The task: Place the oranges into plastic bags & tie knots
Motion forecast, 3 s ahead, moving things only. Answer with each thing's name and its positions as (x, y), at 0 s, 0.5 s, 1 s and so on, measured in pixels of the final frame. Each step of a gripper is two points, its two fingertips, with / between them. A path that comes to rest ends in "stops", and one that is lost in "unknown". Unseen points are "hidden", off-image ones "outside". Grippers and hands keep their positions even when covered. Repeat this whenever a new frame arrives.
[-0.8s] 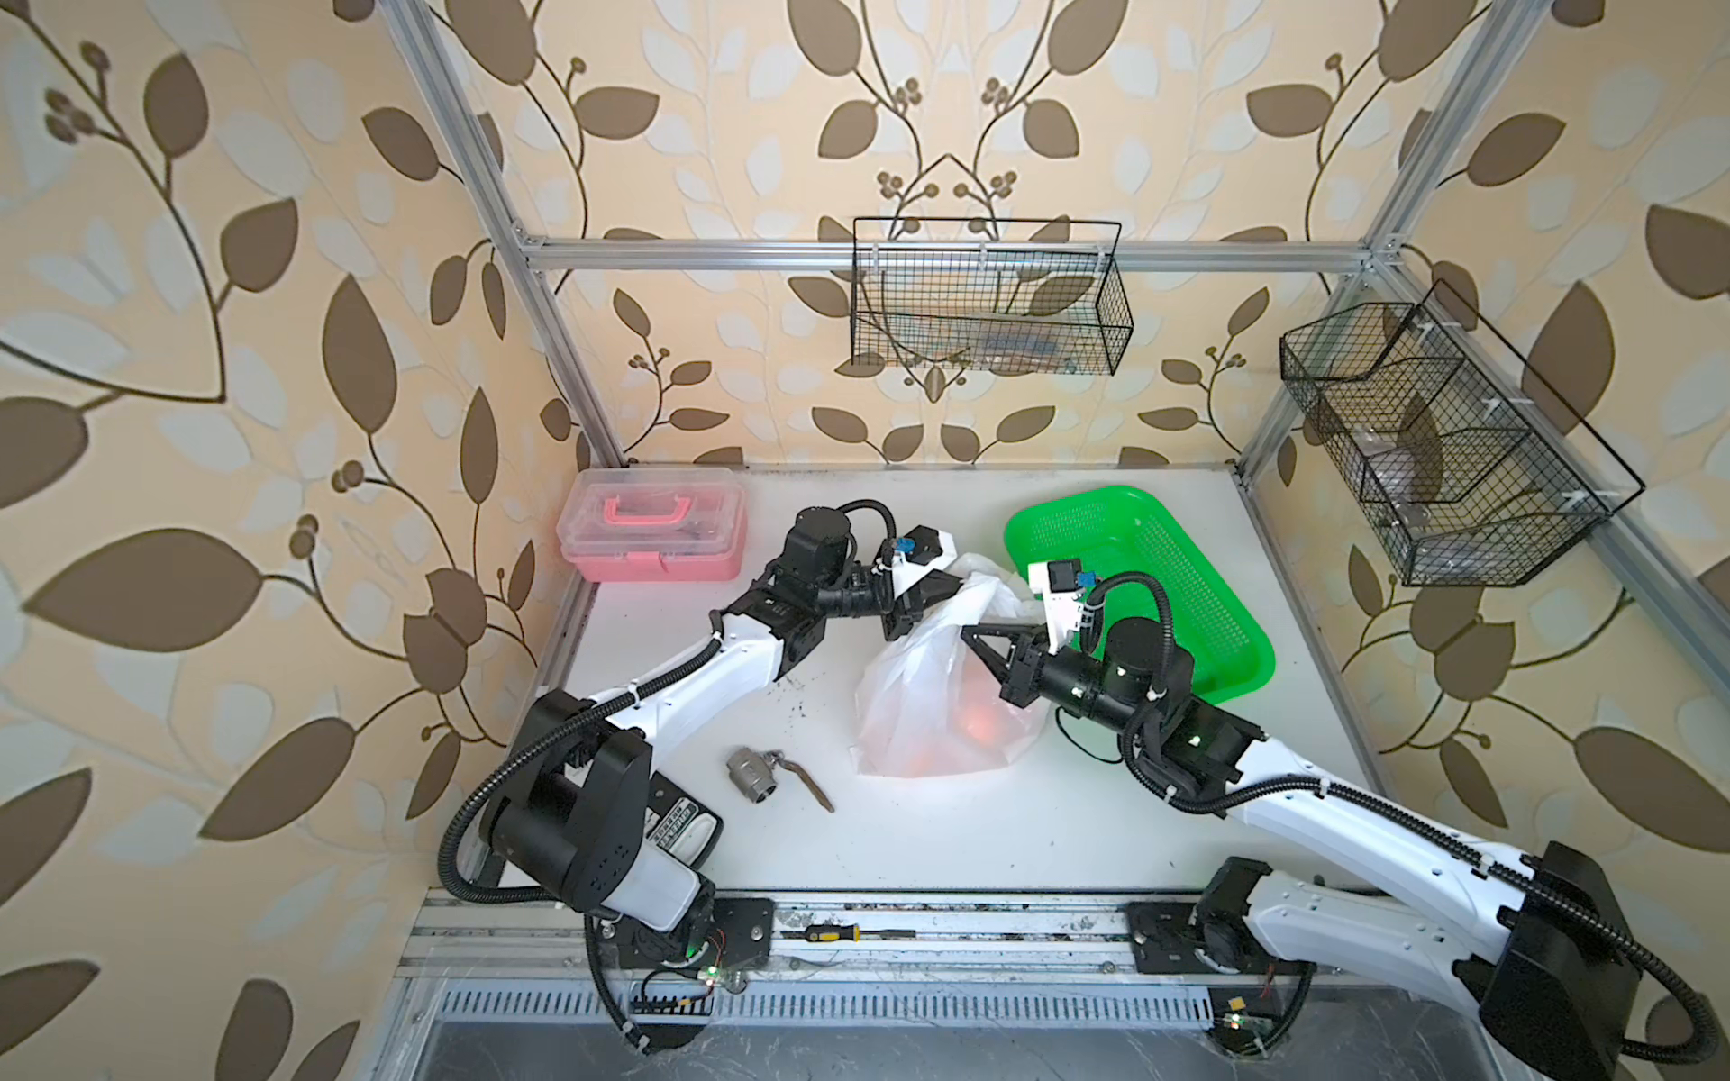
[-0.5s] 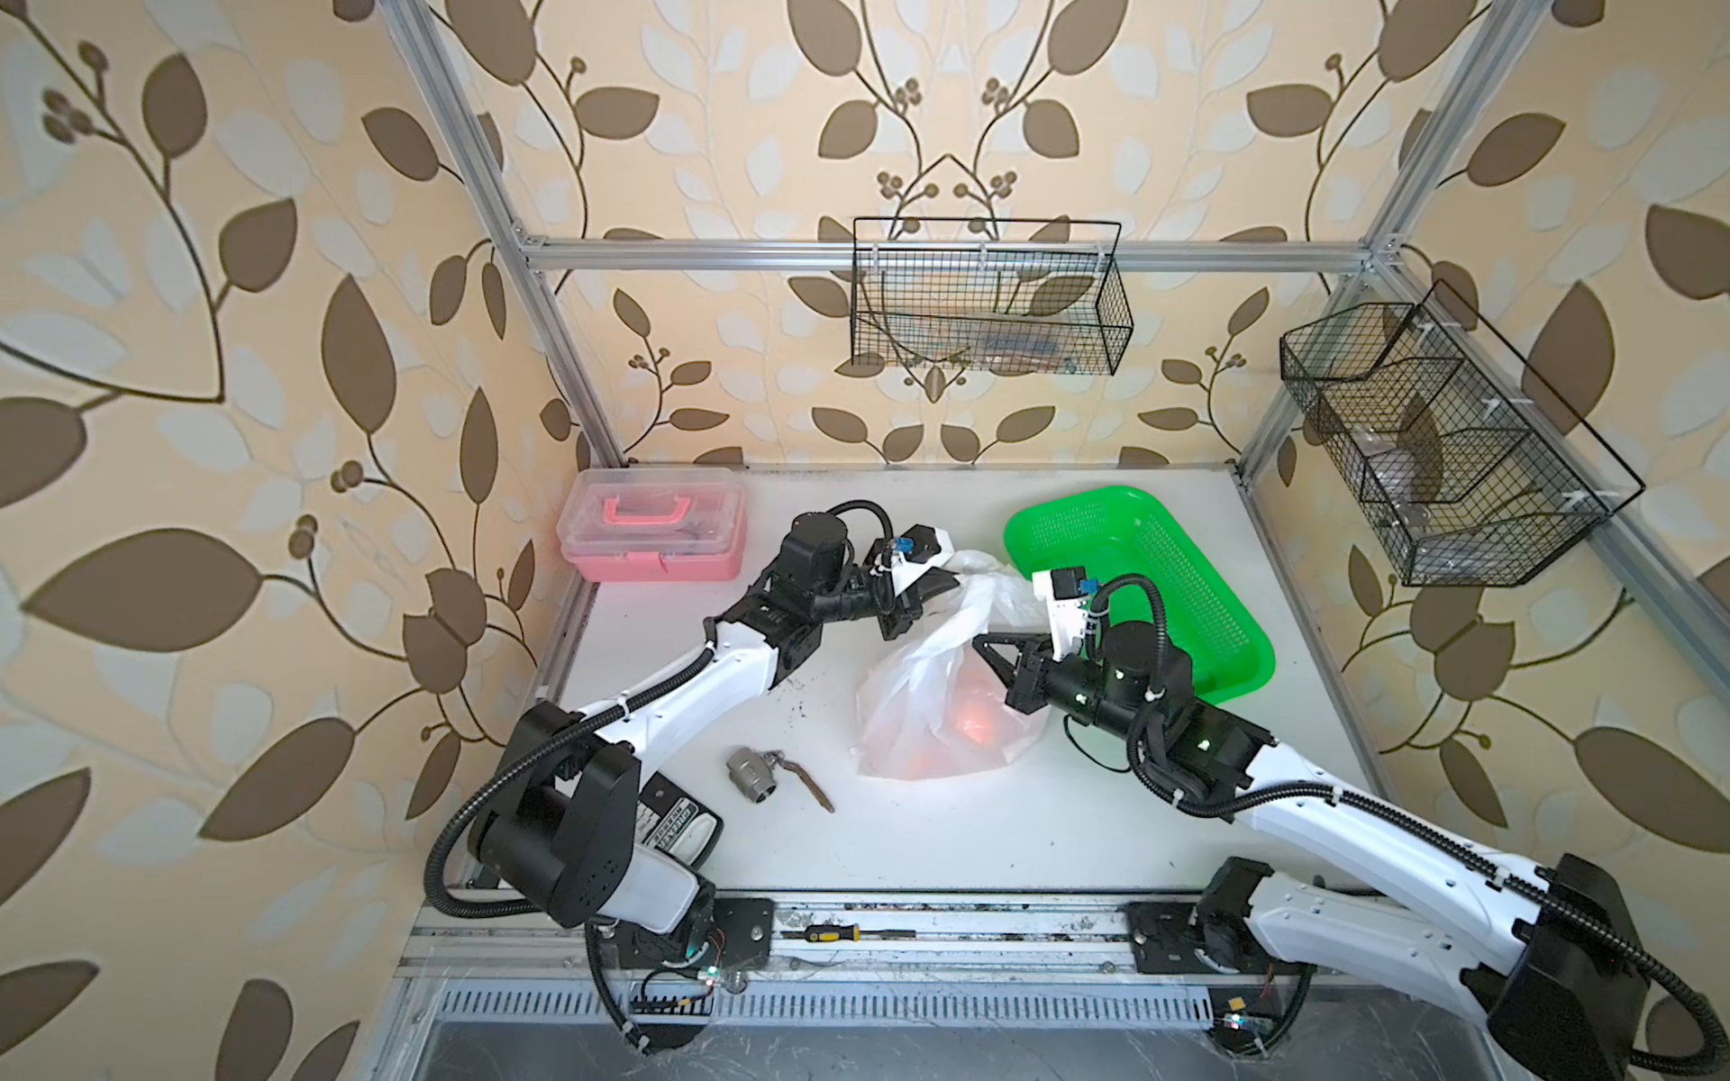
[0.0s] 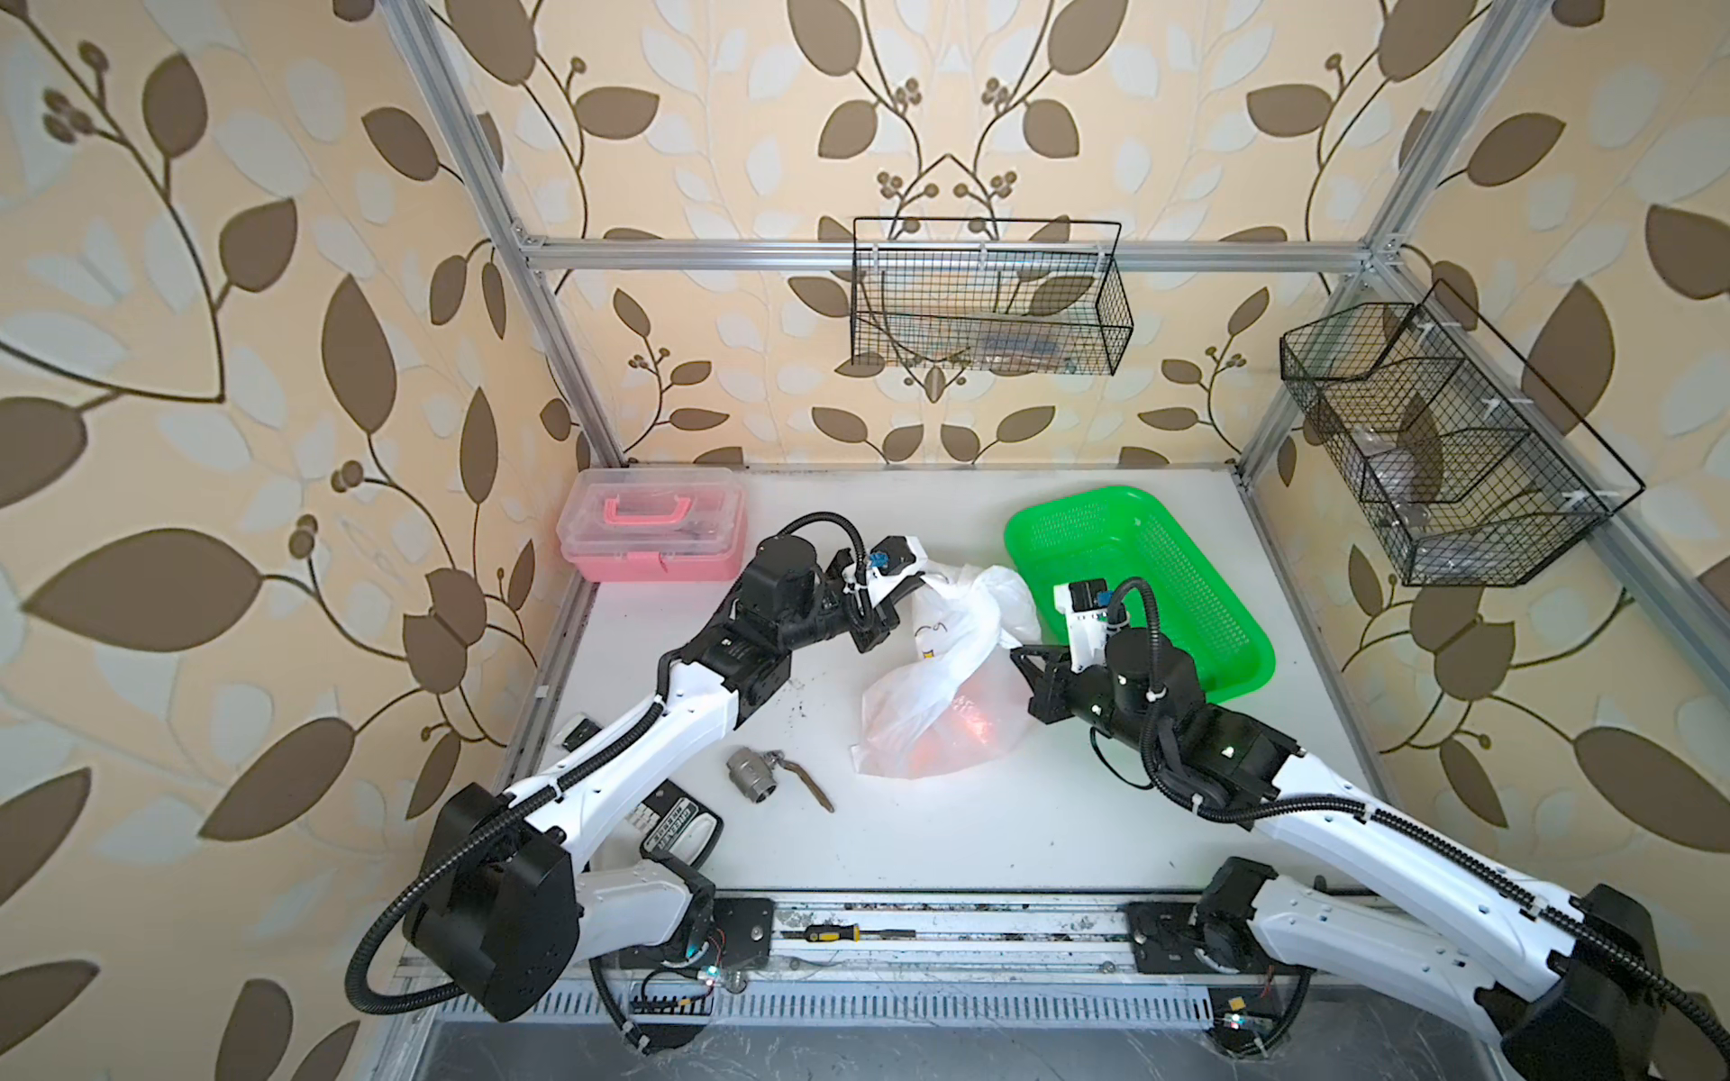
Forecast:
robot's left gripper: (921, 576)/(922, 577) (873, 587)/(874, 588) (835, 599)/(836, 599) (824, 603)/(834, 607) (695, 578)/(775, 580) (618, 645)/(691, 622) (666, 657)/(733, 642)
robot's right gripper: (1014, 652)/(1016, 652) (1055, 643)/(1056, 643) (1102, 634)/(1104, 634) (1105, 638)/(1120, 640) (1172, 597)/(1249, 611) (1159, 631)/(1232, 645) (1143, 616)/(1214, 623)

